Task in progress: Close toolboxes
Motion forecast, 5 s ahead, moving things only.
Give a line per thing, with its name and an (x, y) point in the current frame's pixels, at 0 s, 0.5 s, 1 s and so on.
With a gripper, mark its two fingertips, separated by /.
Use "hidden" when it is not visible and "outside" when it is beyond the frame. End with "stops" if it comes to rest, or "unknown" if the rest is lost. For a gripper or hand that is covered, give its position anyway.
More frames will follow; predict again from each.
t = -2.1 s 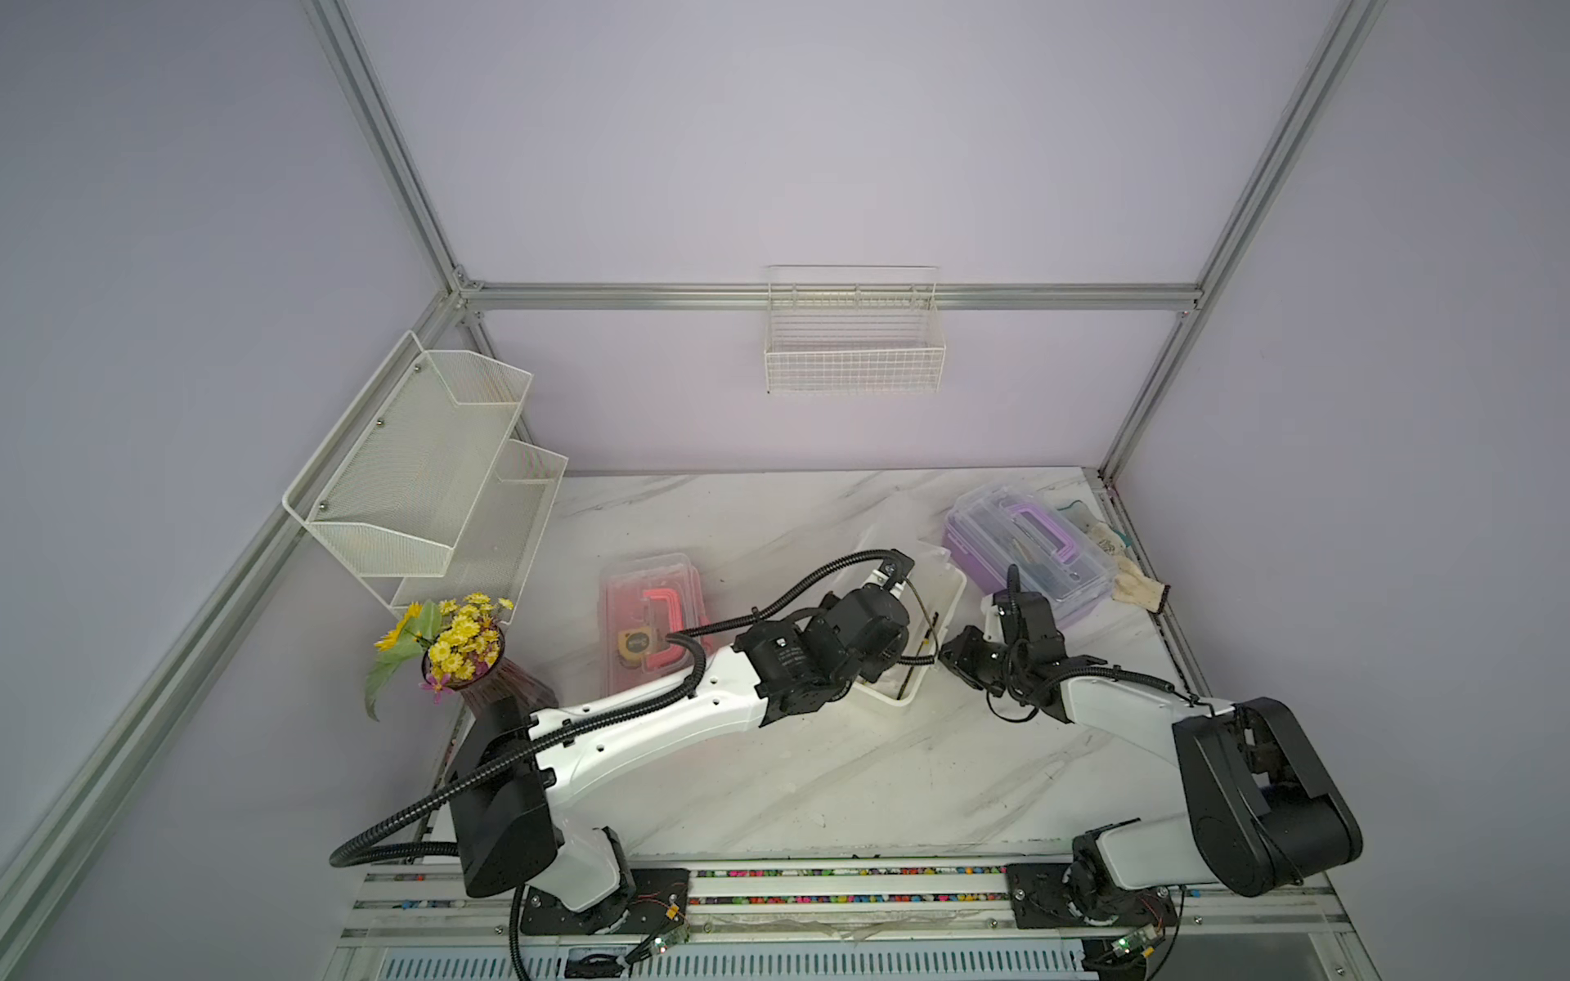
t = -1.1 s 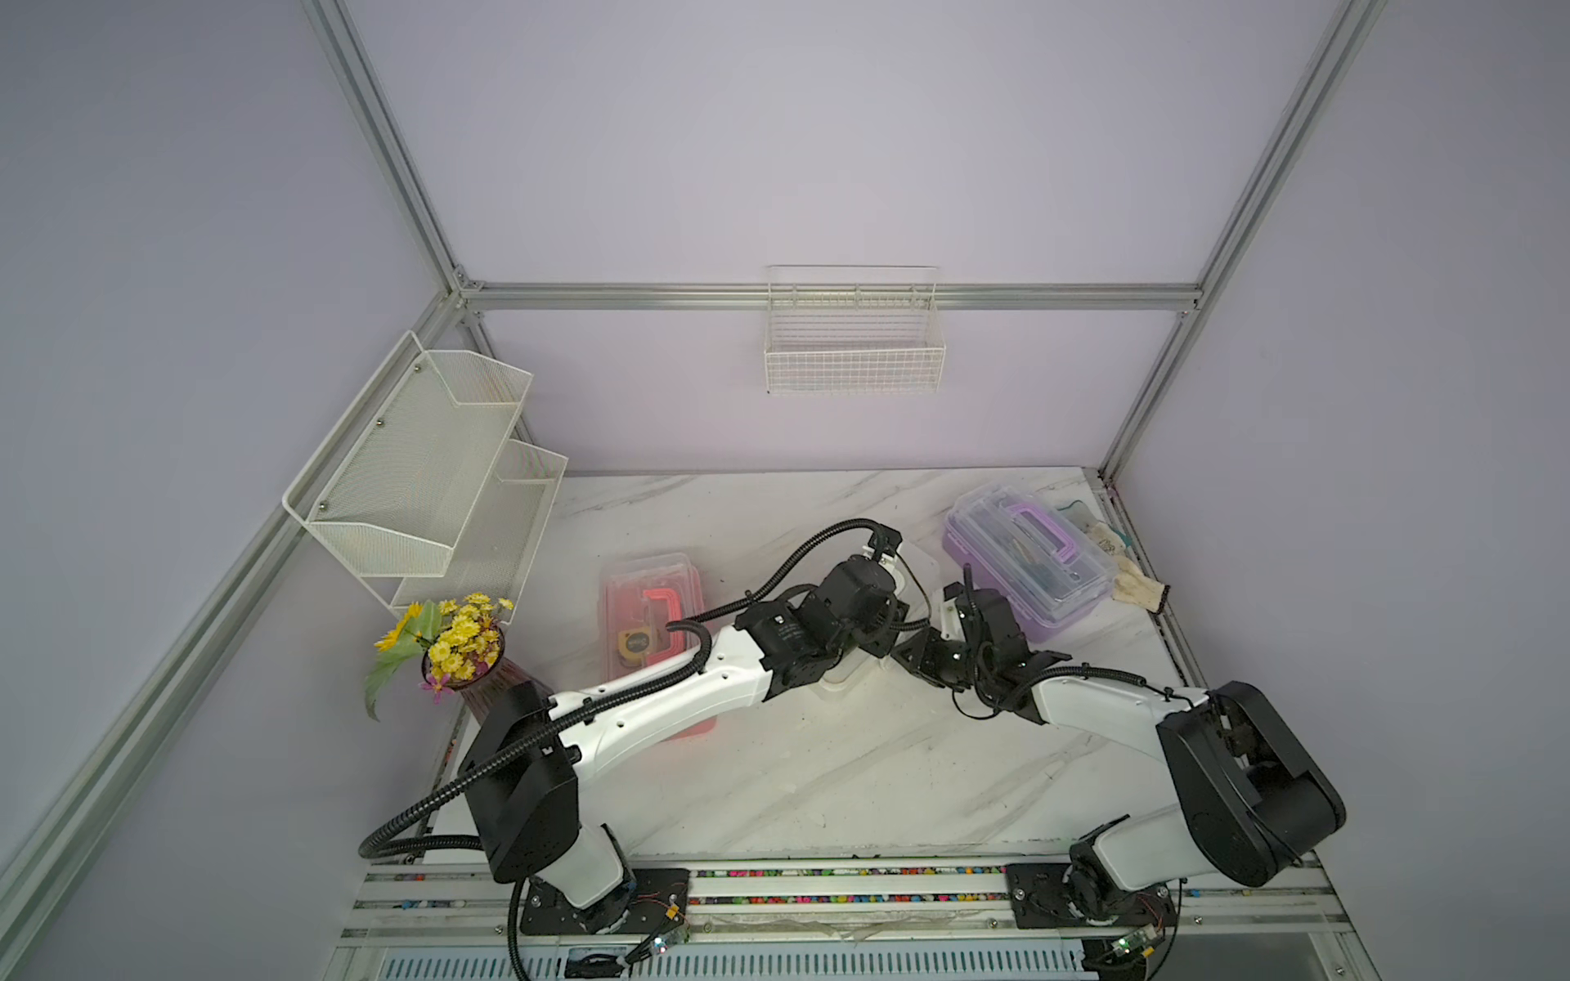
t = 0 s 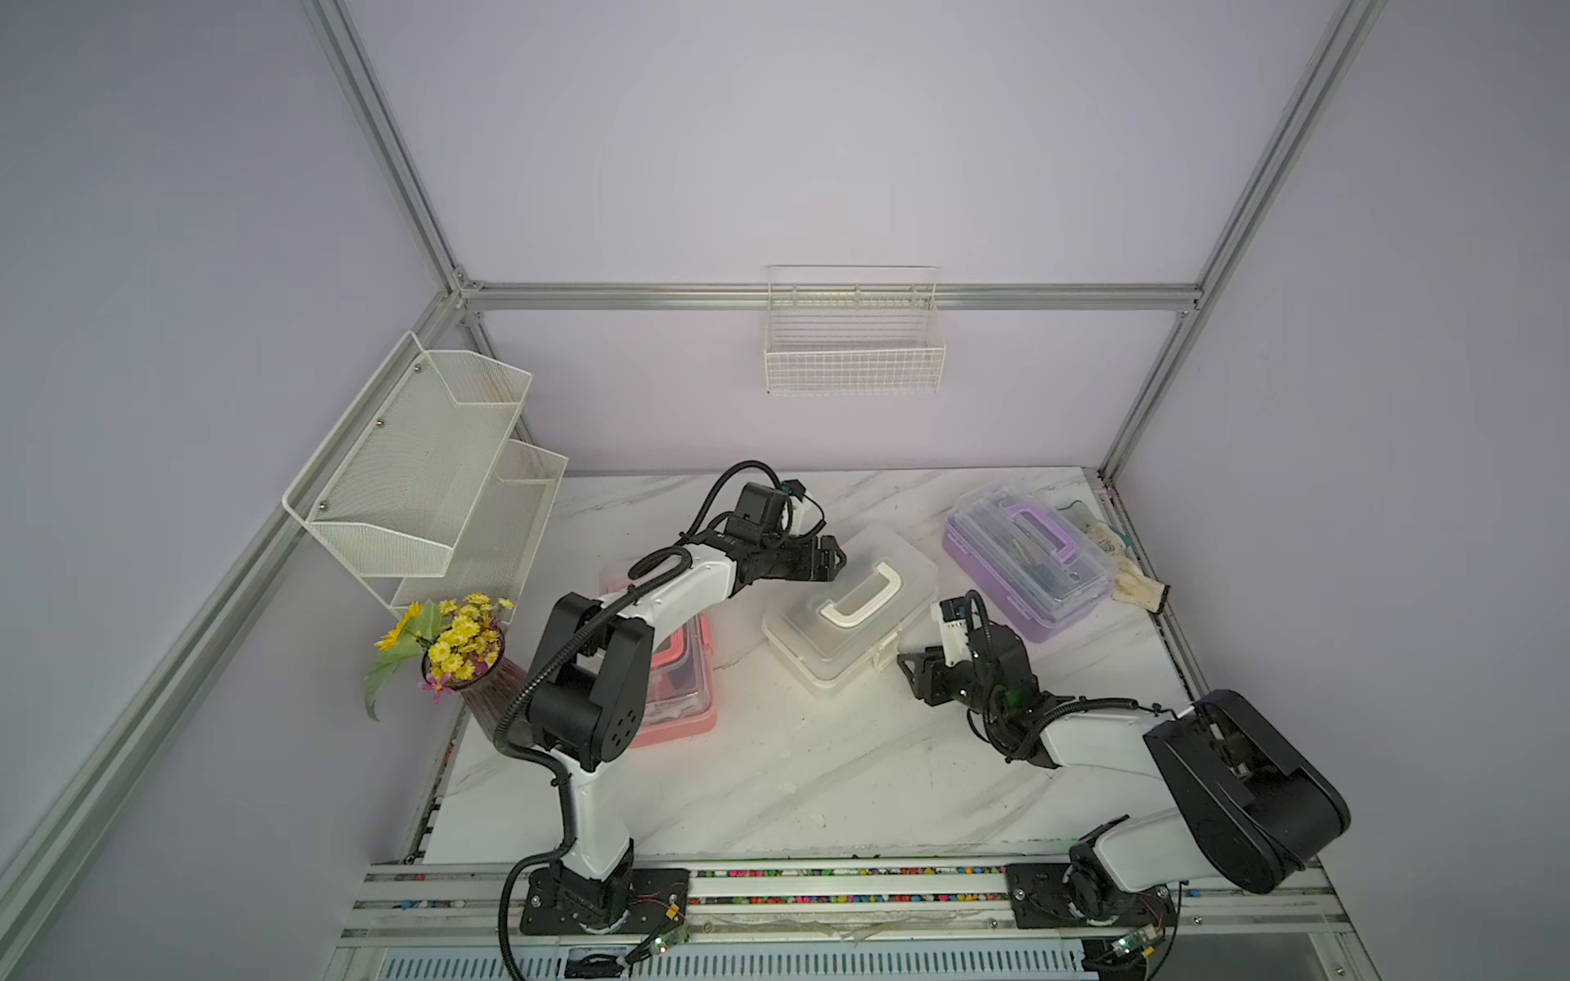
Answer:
clear toolbox with white handle: (849, 608) (846, 607) (844, 605) (841, 603) (839, 603) (831, 599) stops
robot's right gripper: (898, 659)/(924, 652) (865, 674)/(890, 659) (868, 659)/(895, 646) (868, 656)/(891, 643) (870, 643)/(884, 634) (858, 646)/(872, 637) (824, 665)/(837, 654) (843, 682)/(871, 663) (829, 662)/(859, 644) (836, 658)/(859, 644) (852, 668)/(875, 654)

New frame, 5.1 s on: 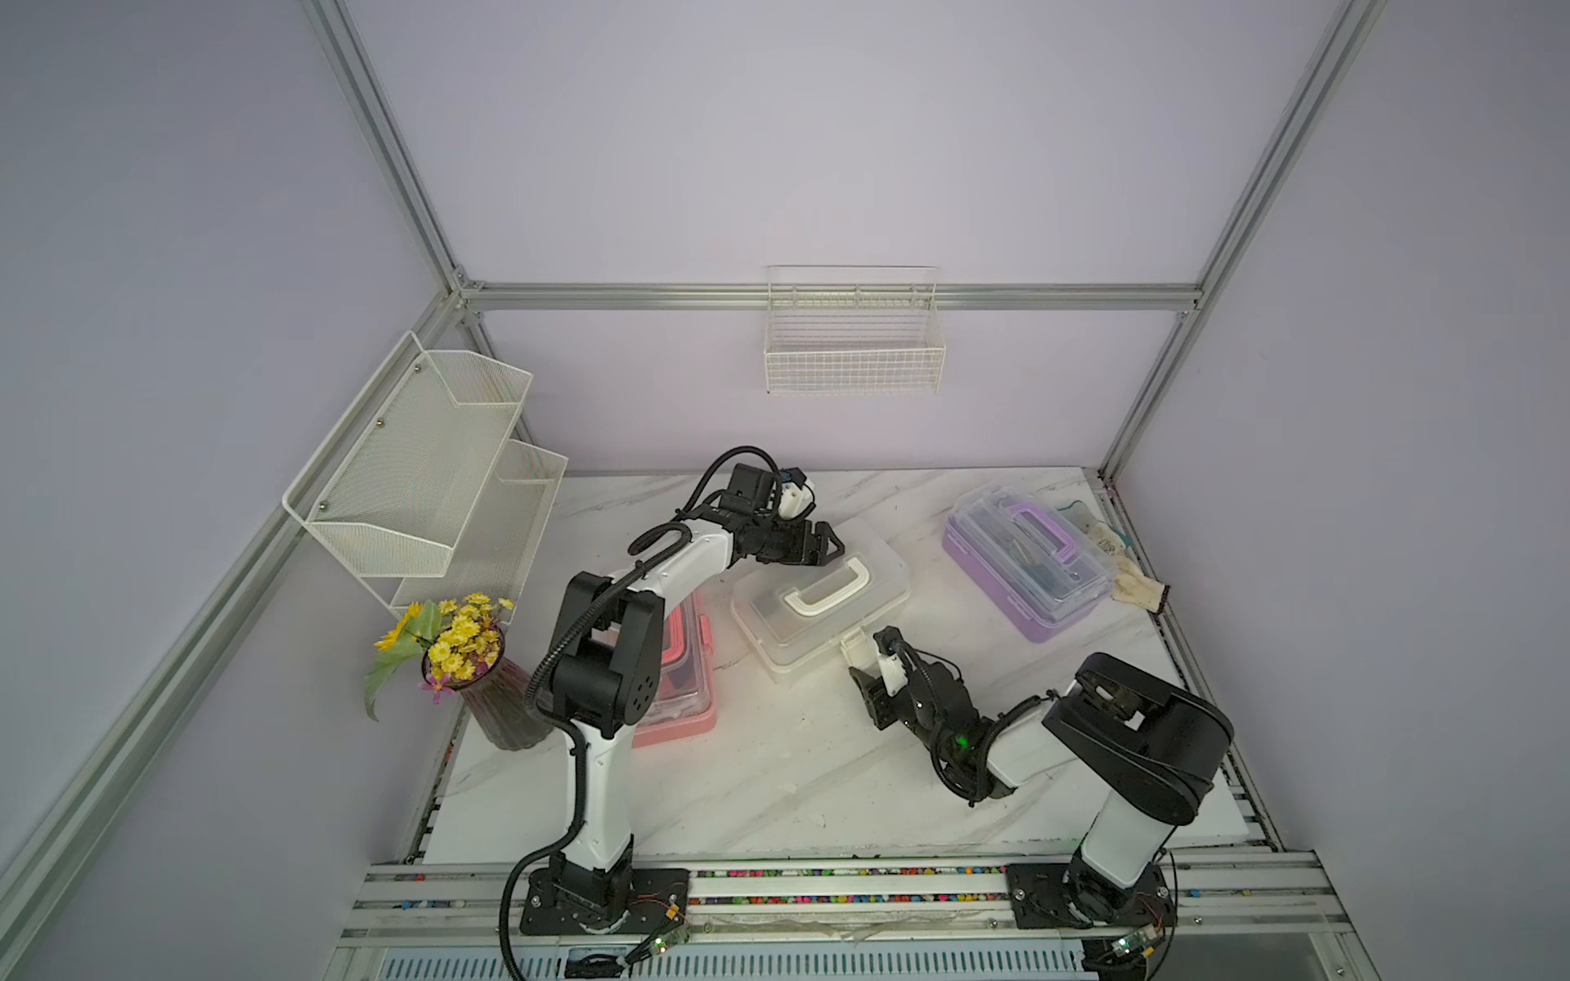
robot's left gripper: (806, 550)/(843, 550) (803, 552)/(841, 552) (803, 551)/(840, 551) (803, 550)/(840, 551) (799, 547)/(837, 547) (799, 547)/(836, 547) (796, 549)/(835, 549) (793, 557)/(832, 556) (788, 564)/(828, 561) (782, 585)/(821, 580) (780, 591)/(819, 586)
robot's right gripper: (854, 668)/(877, 654) (857, 663)/(881, 648) (854, 652)/(880, 638) (837, 622)/(863, 609) (834, 618)/(860, 605) (827, 624)/(860, 607) (820, 633)/(869, 609) (839, 650)/(887, 625) (853, 661)/(900, 636) (885, 630)/(916, 634) (877, 631)/(896, 643)

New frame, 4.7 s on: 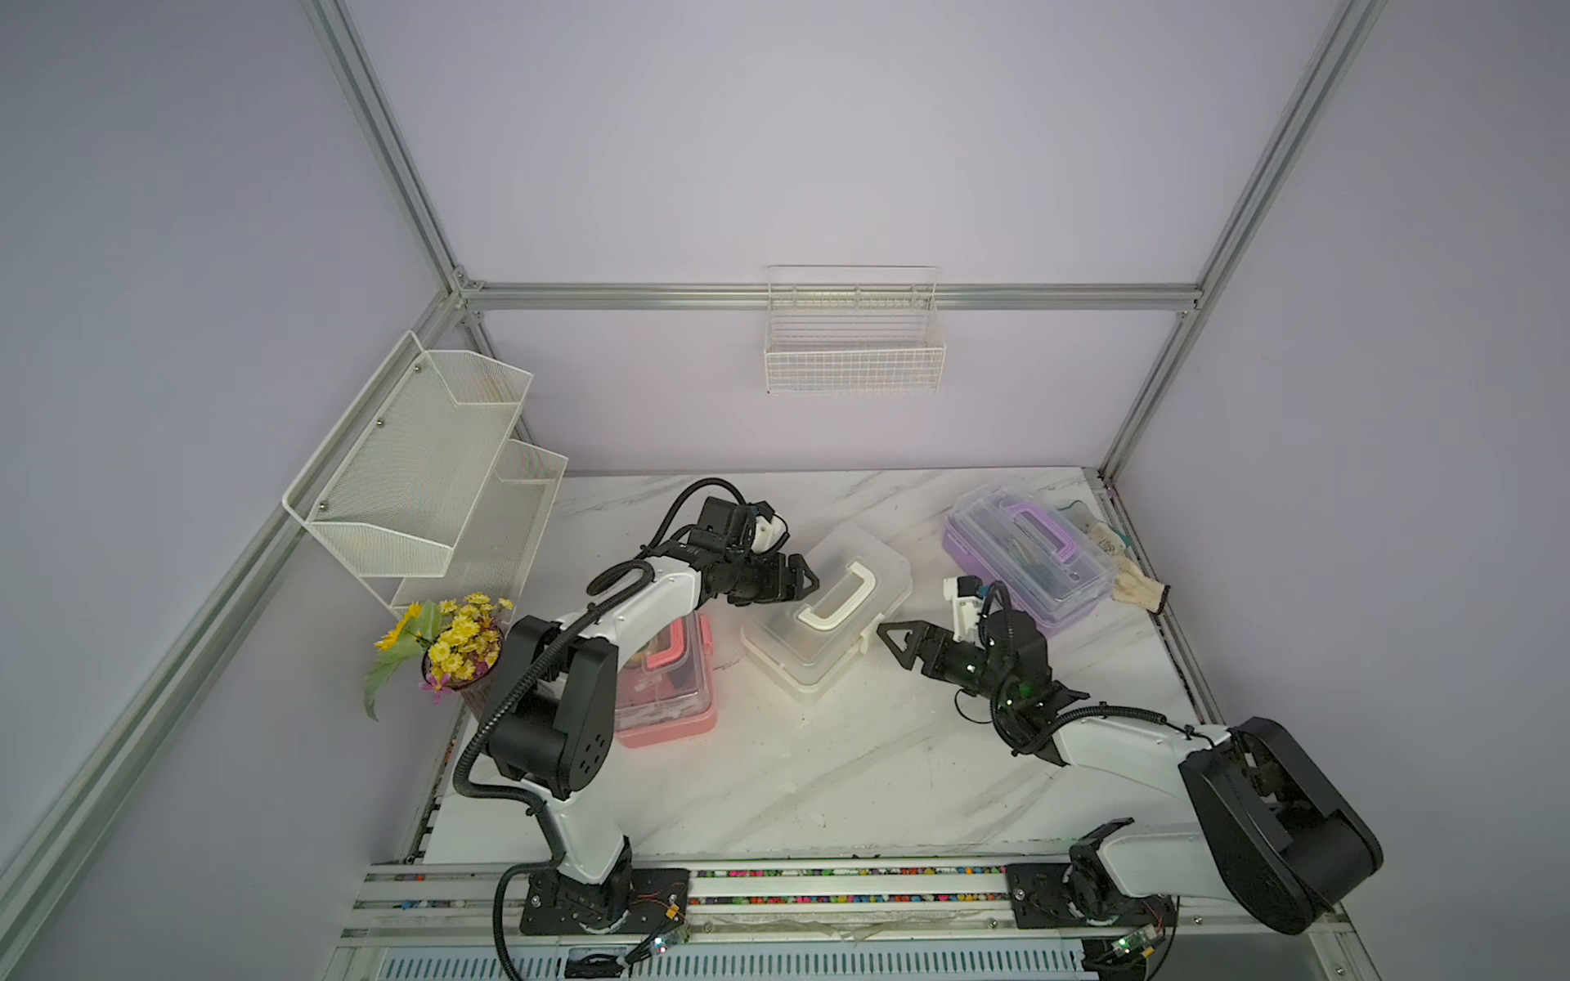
robot's right gripper: (879, 630)/(905, 639) (874, 636)/(893, 650) (875, 633)/(893, 646) (870, 630)/(888, 643) (872, 626)/(891, 639) (869, 623)/(889, 636) (868, 630)/(887, 643) (878, 629)/(893, 639) (874, 649)/(885, 657) (865, 641)/(875, 648) (858, 645)/(867, 650)

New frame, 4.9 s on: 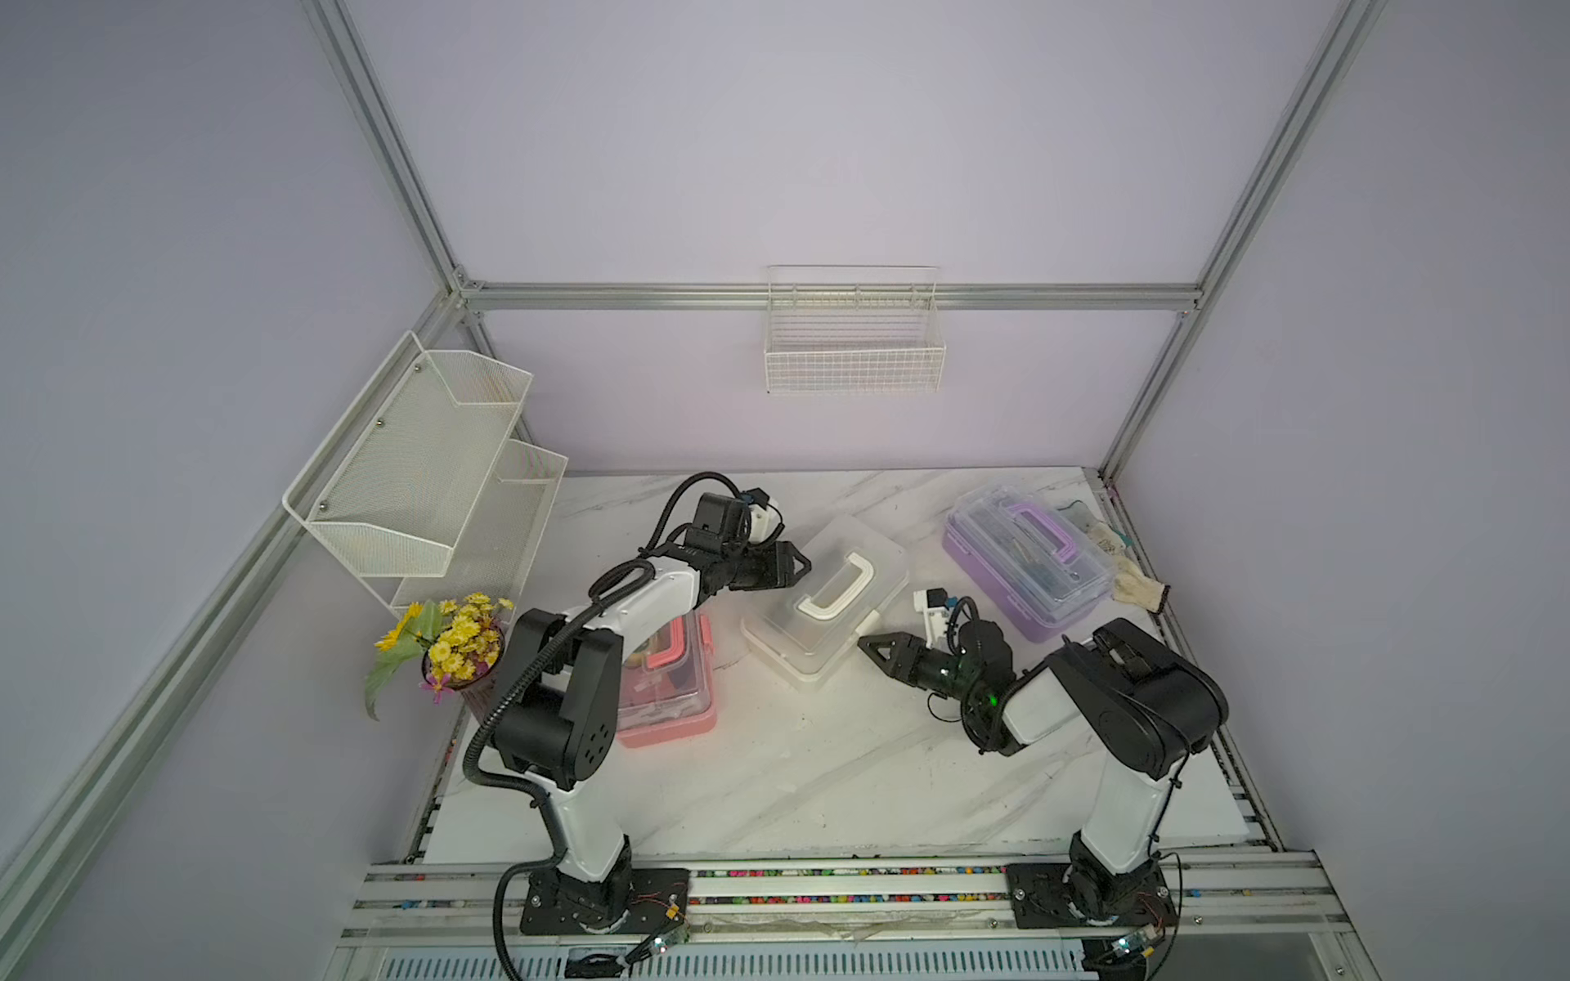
robot's left gripper: (789, 577)/(814, 574) (792, 581)/(821, 578) (791, 584)/(828, 579) (799, 573)/(826, 569) (804, 562)/(826, 559) (804, 557)/(825, 555) (801, 558)/(825, 556) (774, 570)/(813, 565) (704, 601)/(762, 594) (674, 686)/(735, 665) (666, 740)/(730, 718)
robot's right gripper: (859, 642)/(868, 647) (859, 650)/(871, 655) (873, 637)/(884, 641) (873, 628)/(883, 632) (867, 626)/(876, 630) (865, 621)/(873, 624) (862, 618)/(871, 621) (885, 598)/(907, 601) (977, 565)/(1037, 584) (1018, 593)/(1080, 614) (1015, 584)/(1076, 606)

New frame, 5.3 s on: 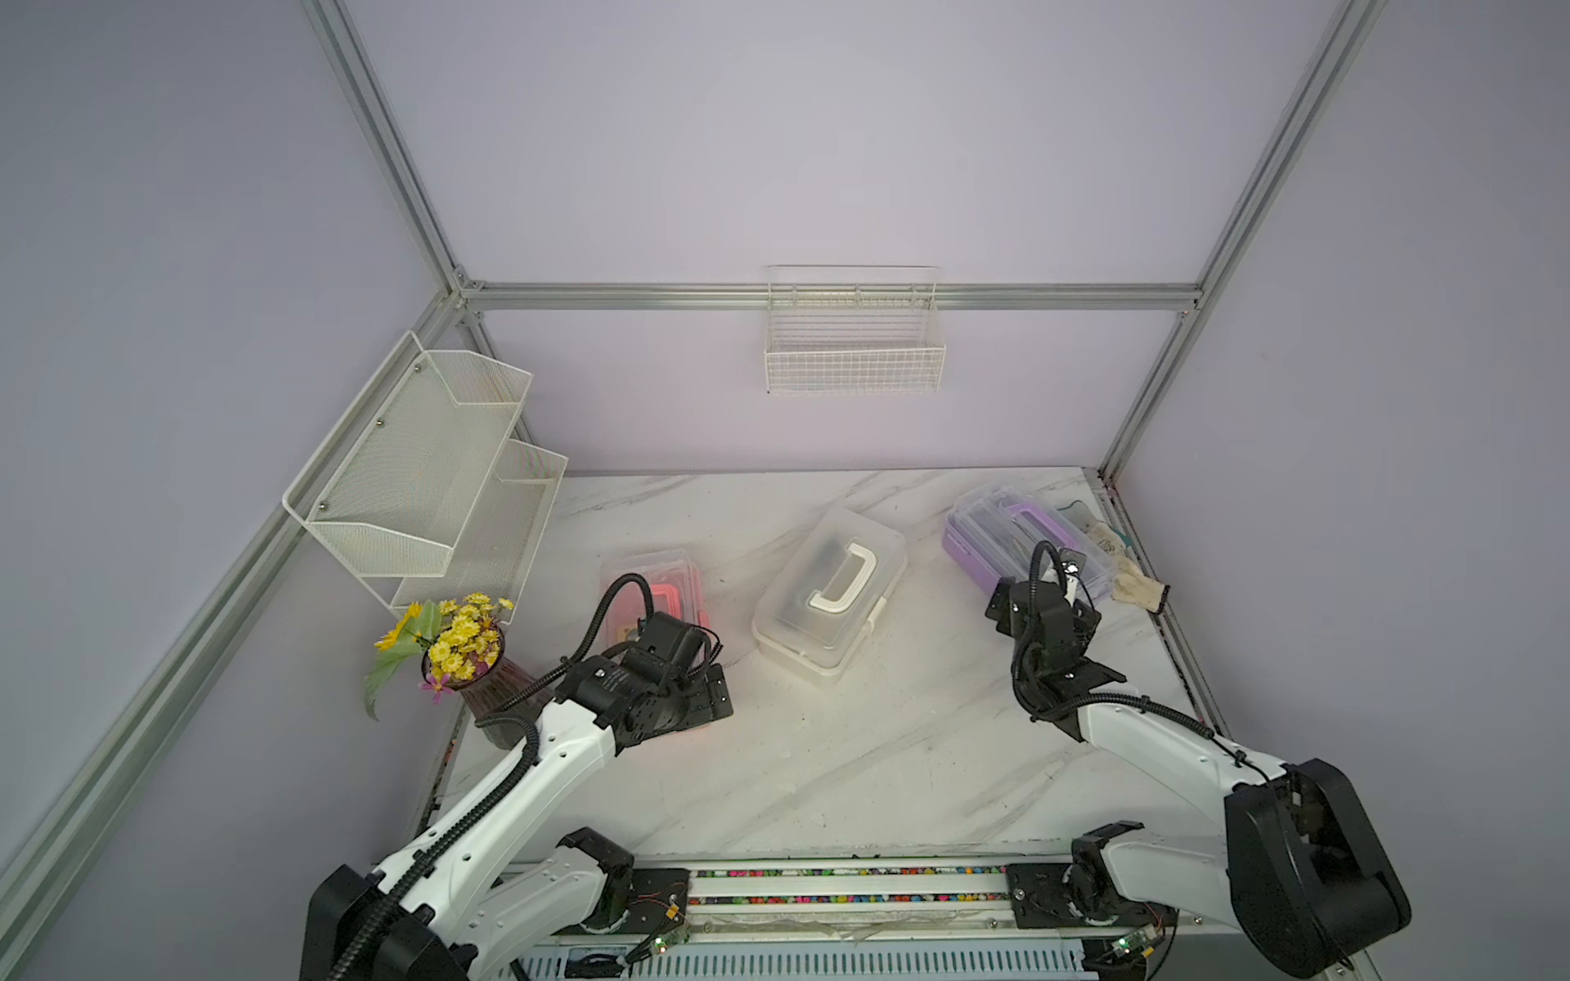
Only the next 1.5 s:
pink toolbox: (658, 640) (656, 584) (654, 551) (642, 541)
robot's left gripper: (654, 716)/(719, 695) (635, 631)/(693, 608) (614, 596)/(676, 590) (589, 600)/(649, 592)

